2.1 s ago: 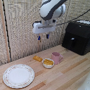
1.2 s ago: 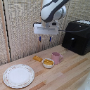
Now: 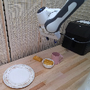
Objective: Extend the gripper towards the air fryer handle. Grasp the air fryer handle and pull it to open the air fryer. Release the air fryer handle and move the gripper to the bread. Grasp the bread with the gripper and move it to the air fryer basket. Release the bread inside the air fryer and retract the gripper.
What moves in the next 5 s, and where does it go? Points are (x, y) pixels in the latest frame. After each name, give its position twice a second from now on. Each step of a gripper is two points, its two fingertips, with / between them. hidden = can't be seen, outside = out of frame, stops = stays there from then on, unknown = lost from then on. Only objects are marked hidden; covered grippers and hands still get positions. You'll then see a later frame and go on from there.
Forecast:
gripper: (55, 42)/(49, 40) (59, 40)/(53, 38) (64, 36)/(59, 34) (68, 36)/(63, 34) (74, 39)/(68, 37) (76, 42)/(70, 39) (77, 43)/(70, 40) (75, 44)/(70, 42) (74, 44)/(71, 43) (74, 44)/(71, 43) (73, 45)/(70, 44)

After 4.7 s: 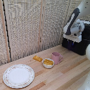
black air fryer basket: (76, 43) (75, 44) (74, 44) (73, 45) (72, 45) (72, 45) (71, 46) (71, 46) (71, 46) (70, 46) (70, 47)
gripper: (74, 44)/(71, 44) (72, 45)/(69, 44) (70, 46)/(67, 45) (68, 47)/(65, 46) (68, 47)/(65, 46) (68, 48)/(65, 47) (67, 48)/(64, 47) (66, 48)/(63, 47) (65, 48)/(63, 47) (64, 50)/(61, 49) (63, 51)/(60, 49)

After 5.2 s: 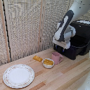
gripper: (64, 51)/(59, 48) (63, 45)/(57, 43) (60, 42)/(53, 40) (53, 43)/(46, 41) (45, 45)/(37, 43) (43, 49)/(36, 48) (44, 50)/(37, 50) (44, 50)/(37, 52) (43, 50)/(36, 52) (41, 53)/(35, 56) (40, 56)/(34, 59)

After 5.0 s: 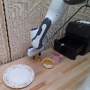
golden bread piece: (38, 59) (38, 59) (37, 59) (37, 59) (36, 50) (39, 39) (47, 32) (54, 26) (59, 25) (64, 27) (68, 32)
gripper: (40, 56)/(34, 59) (39, 56)/(34, 60) (37, 58)/(34, 60) (37, 57)/(33, 59) (36, 48)/(32, 50) (40, 37)/(35, 38) (47, 29)/(42, 31) (55, 24)/(50, 25) (60, 24)/(55, 25) (66, 26)/(61, 26) (73, 30)/(68, 30)

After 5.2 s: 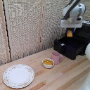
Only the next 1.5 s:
golden bread piece: (70, 34) (69, 39) (67, 43) (65, 46)
gripper: (73, 32)/(68, 32) (73, 38)/(68, 37) (69, 41)/(65, 41) (70, 42)/(63, 42)

